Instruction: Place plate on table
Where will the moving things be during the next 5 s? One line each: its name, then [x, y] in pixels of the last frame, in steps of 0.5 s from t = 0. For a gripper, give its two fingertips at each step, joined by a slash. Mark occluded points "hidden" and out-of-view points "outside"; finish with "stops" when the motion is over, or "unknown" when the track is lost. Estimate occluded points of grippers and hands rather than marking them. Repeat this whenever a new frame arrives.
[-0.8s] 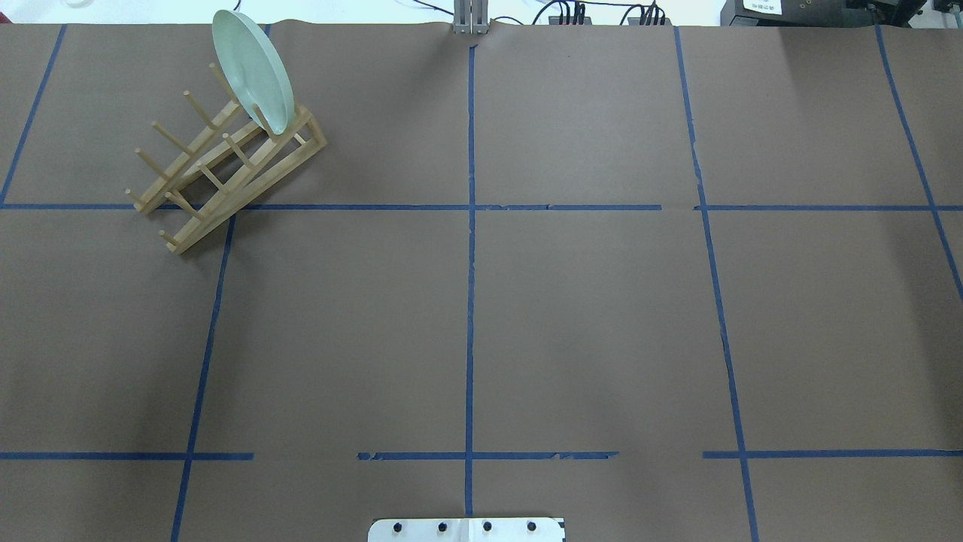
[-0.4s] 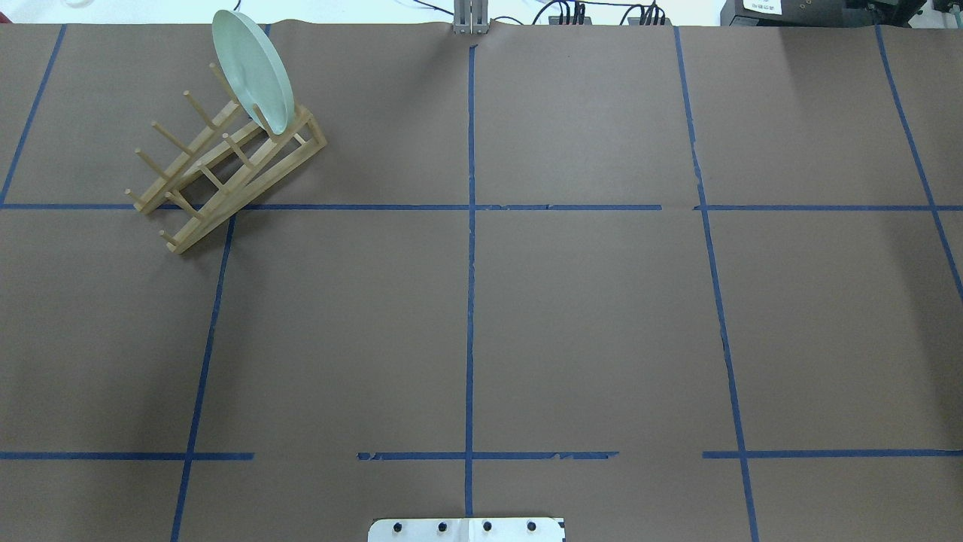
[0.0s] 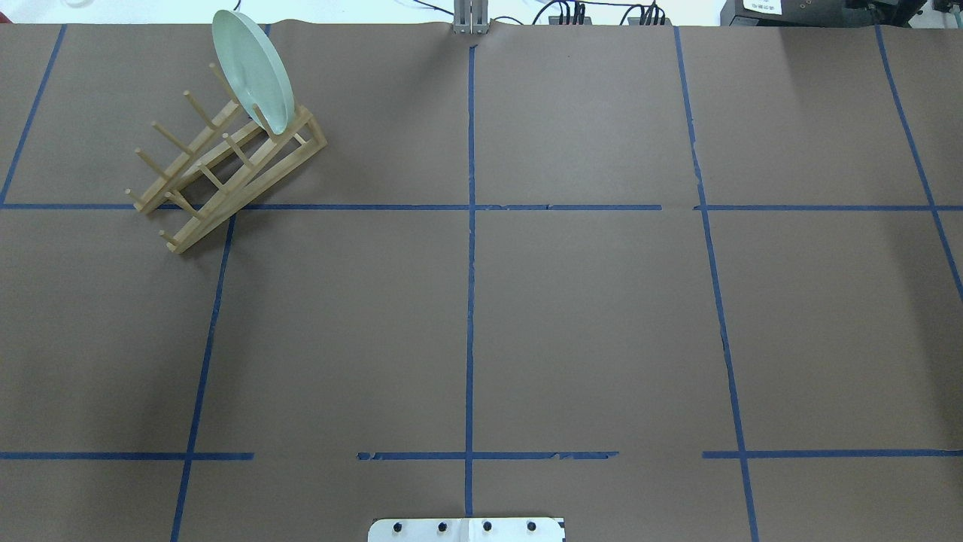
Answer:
pale green plate: [253, 72] [253, 72] [253, 72] [253, 72] [253, 72] [253, 72] [253, 72] [266, 58] [282, 41] [293, 32] [302, 113]
wooden dish rack: [229, 166] [229, 166] [229, 166] [229, 166] [229, 166] [229, 166] [229, 166] [236, 156] [244, 145] [250, 139] [250, 139]
robot's left gripper: outside outside outside [106, 77]/[141, 33] [187, 46]/outside [224, 48]/[252, 2] [249, 35]/[266, 8] [271, 12]/[273, 10] outside outside [334, 103]/[336, 100]

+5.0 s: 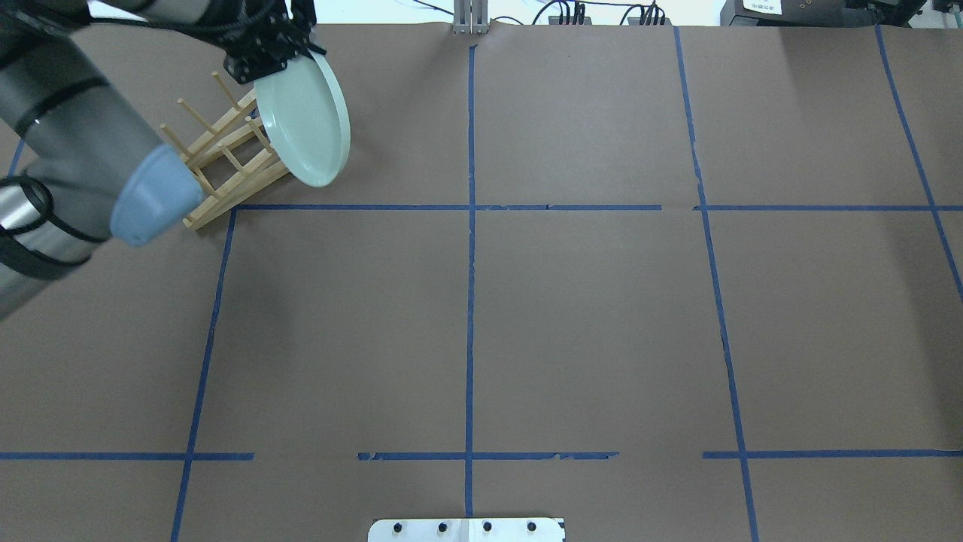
pale green plate: [302, 116] [334, 277] [336, 316] [336, 328] stops
robot's left gripper: [335, 108]/[337, 105] [362, 258]/[365, 257] [384, 294]/[387, 292] [374, 275]/[414, 261] [276, 139]/[338, 123] [20, 88]/[90, 92] outside outside outside outside outside

